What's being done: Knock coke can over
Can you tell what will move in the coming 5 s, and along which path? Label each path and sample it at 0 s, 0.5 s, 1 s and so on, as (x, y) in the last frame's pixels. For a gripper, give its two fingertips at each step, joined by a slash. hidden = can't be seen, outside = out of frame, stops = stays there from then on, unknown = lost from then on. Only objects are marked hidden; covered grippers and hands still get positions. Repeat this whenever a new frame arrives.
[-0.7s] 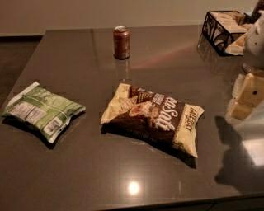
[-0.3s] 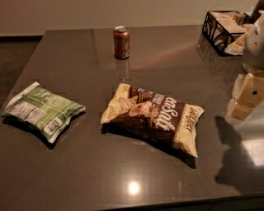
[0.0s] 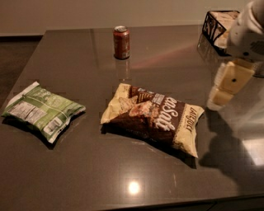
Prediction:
robot gripper: (213, 107)/(217, 80) (178, 83)/(187, 61) (153, 68)/(168, 48) (139, 62)/(161, 43) (130, 57)/(155, 38) (123, 52)/(151, 35) (116, 49)/(145, 33) (110, 47)/(140, 32) (106, 48)/(136, 33) (106, 44)/(127, 32) (109, 39)/(117, 33)

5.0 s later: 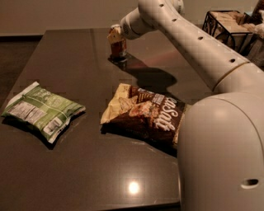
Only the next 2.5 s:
red coke can: (118, 41) (115, 41) (112, 40) (111, 49) (113, 57) (114, 61)
robot gripper: (109, 39)/(117, 33) (106, 40)/(113, 33) (103, 41)/(110, 33) (103, 51)/(109, 42) (107, 61)/(110, 50) (108, 66)/(111, 55)

